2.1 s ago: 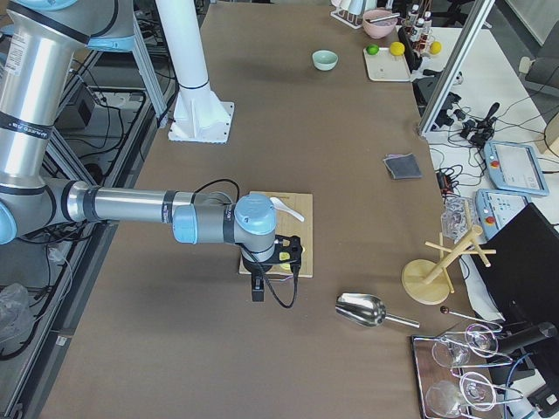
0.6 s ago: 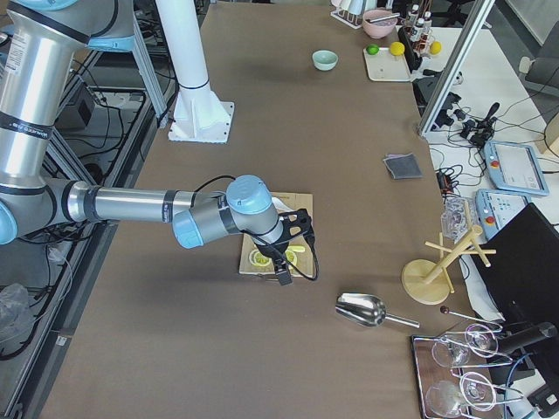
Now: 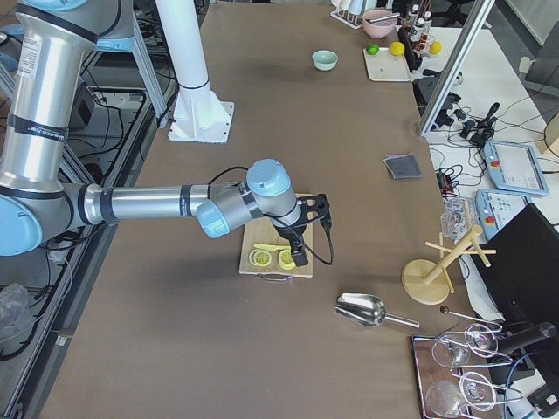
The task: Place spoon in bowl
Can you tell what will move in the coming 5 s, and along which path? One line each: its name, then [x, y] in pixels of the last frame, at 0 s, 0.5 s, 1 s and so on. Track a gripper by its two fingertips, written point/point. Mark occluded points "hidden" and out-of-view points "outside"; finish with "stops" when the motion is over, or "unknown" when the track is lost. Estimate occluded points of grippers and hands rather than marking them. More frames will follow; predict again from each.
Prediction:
pale green bowl: [325, 60] [325, 60] [325, 60] [327, 63] [329, 66] [326, 80] [318, 104] [313, 116] stops
robot's left gripper: outside/[323, 2] [330, 25]/[323, 31] [331, 45]/[326, 51] [328, 56]/[324, 61] [331, 63]/[331, 63] [329, 85]/[329, 86] [317, 109]/[317, 109] [314, 112]/[314, 114] [319, 89]/[316, 96] [326, 48]/[320, 53] [328, 30]/[321, 36]
robot's right gripper: [303, 231]/[308, 258] [313, 210]/[315, 234] [312, 204]/[314, 228] [311, 204]/[314, 228] [311, 204]/[314, 227] [311, 203]/[314, 227] [311, 203]/[314, 226] [311, 202]/[314, 225] [311, 199]/[314, 222] [309, 189]/[305, 210] [295, 193]/[285, 211]

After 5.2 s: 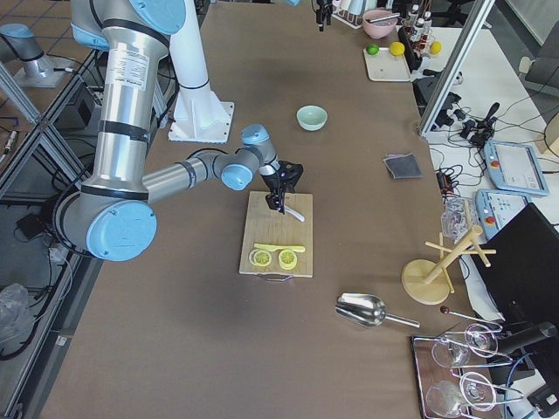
white plastic spoon: [286, 209] [286, 209] [287, 209] [292, 192] [298, 170] [304, 148] [312, 125] stops
robot's left gripper: [327, 29]/[321, 35] [327, 29]/[320, 35] [327, 29]/[320, 35] [327, 29]/[320, 35] [327, 30]/[320, 35] [327, 30]/[320, 36] [326, 30]/[320, 36] [326, 30]/[320, 36] [326, 31]/[320, 36] [327, 29]/[320, 35] [332, 7]/[325, 14]
robot's right gripper: [292, 194]/[282, 212] [291, 201]/[282, 218] [292, 206]/[285, 217] [292, 207]/[291, 208] [297, 184]/[296, 185] [303, 146]/[302, 147] [311, 122]/[309, 123] [313, 112]/[312, 113] [318, 105]/[308, 114] [319, 101]/[306, 115] [318, 127]/[313, 143]

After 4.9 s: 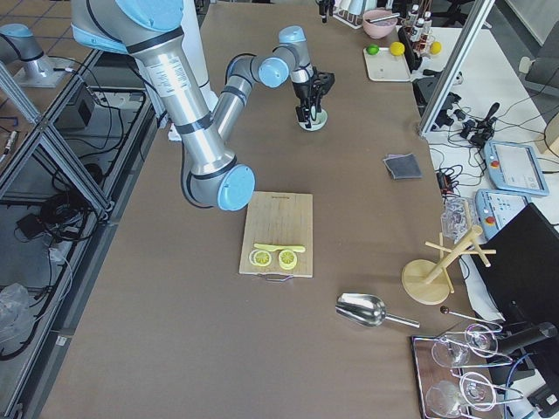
robot's left gripper: [331, 15]/[325, 21] outside outside outside stops
robot's right gripper: [318, 119]/[310, 134] [315, 157]/[316, 176] [291, 209]/[291, 236] [266, 253]/[259, 283] [267, 247]/[260, 278] [267, 244]/[261, 275] [265, 245]/[258, 276] stops

